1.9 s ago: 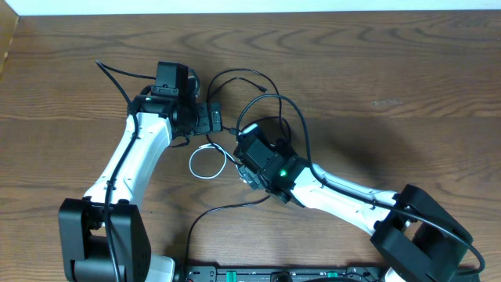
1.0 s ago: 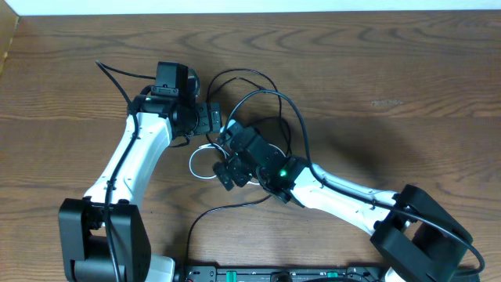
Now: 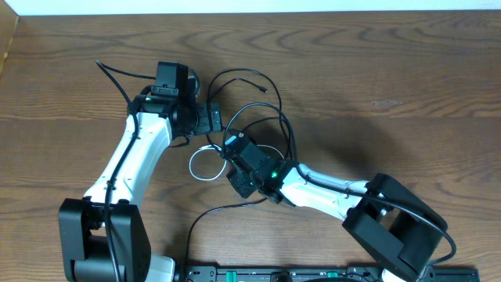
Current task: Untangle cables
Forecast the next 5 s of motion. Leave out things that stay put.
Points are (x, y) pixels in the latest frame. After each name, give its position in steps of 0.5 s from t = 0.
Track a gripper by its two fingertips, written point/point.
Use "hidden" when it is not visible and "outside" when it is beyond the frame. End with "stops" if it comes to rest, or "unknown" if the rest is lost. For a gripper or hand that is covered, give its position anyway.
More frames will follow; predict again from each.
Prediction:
white USB cable: (232, 164) (231, 166) (228, 168) (223, 170) stops
robot's right gripper: (231, 179)/(243, 168) (232, 181)/(243, 172) (237, 183)/(242, 179) (236, 184)/(244, 177) (239, 188)/(244, 184) (232, 194)/(241, 187) (244, 193)/(249, 189) (231, 197)/(231, 197) (230, 198)/(237, 192) (229, 200)/(239, 192) (231, 198)/(241, 190)

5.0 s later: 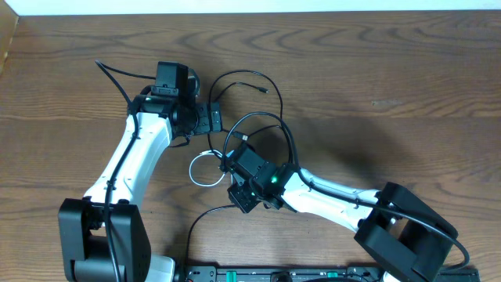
white USB cable: (222, 173) (222, 174) (222, 174) (223, 175) (226, 174) (224, 167) (236, 168) (273, 159) (329, 153) (377, 161) (399, 168)
robot's right gripper: (231, 198)/(241, 190) (234, 200)/(241, 194) (233, 199)/(236, 197) (232, 200)/(232, 200) (220, 196)/(220, 196) (210, 157)/(210, 157) (226, 148)/(226, 148) (262, 125)/(262, 125) (333, 109)/(333, 109) (412, 109)/(412, 109) (426, 128)/(426, 128)

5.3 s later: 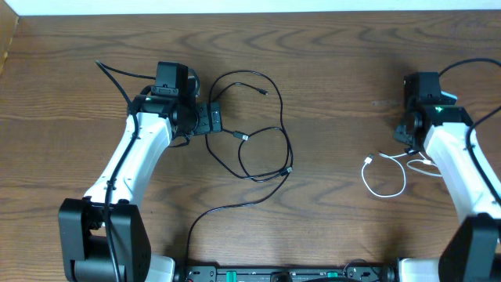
white USB cable: (400, 170) (403, 180) (404, 181) (405, 181) (408, 179) (416, 168) (431, 161) (435, 169) (438, 178) (438, 179) (443, 173)
robot's right gripper: (425, 138)/(425, 138) (393, 149)/(429, 162) (383, 154)/(423, 165) (378, 171)/(416, 183) (385, 163)/(393, 166) (418, 140)/(418, 140) (420, 123)/(444, 142) (417, 122)/(449, 145) (395, 127)/(425, 142) (406, 138)/(410, 141) (419, 128)/(422, 130)

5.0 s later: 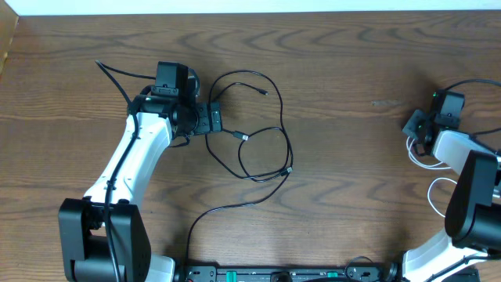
white USB cable: (443, 173) (440, 179) (438, 184) (438, 184) (438, 184) (436, 182) (449, 148) (445, 134) (440, 132) stops
robot's right gripper: (419, 128)/(422, 130) (410, 115)/(437, 129) (415, 130)/(451, 149) (432, 149)/(432, 149) (446, 162)/(458, 174) (440, 175)/(447, 183) (453, 151)/(453, 151) (436, 125)/(444, 132) (427, 140)/(439, 150) (416, 137)/(438, 153) (425, 126)/(451, 141)

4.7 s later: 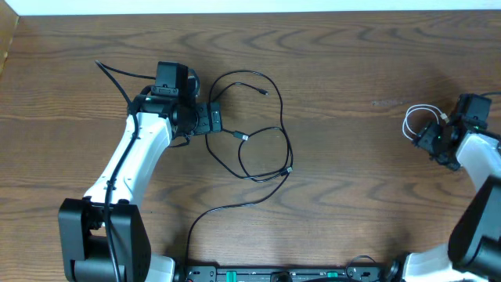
white USB cable: (438, 132) (439, 132) (442, 132) (444, 132) (449, 132) stops
robot's right gripper: (422, 139)/(446, 156) (426, 128)/(431, 130) (412, 123)/(412, 123) (406, 131)/(409, 131) (420, 134)/(426, 137) (401, 125)/(408, 128) (379, 124)/(380, 124) (345, 124)/(347, 124) (313, 128)/(315, 128) (286, 139)/(291, 137) (283, 141)/(287, 140)

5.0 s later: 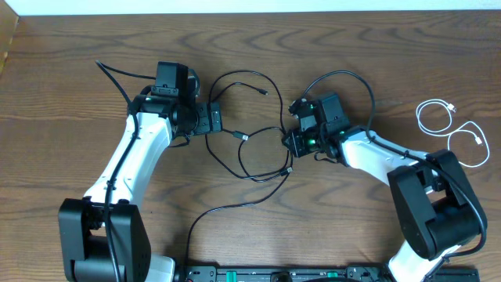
robot's right gripper: (283, 141)/(287, 140) (280, 147)/(280, 147) (274, 124)/(274, 124) (281, 130)/(281, 130) (290, 150)/(308, 148) (267, 163)/(284, 160) (261, 172)/(284, 172) (230, 190)/(256, 188) (231, 179)/(231, 179) (239, 136)/(258, 129) (233, 135)/(259, 127)

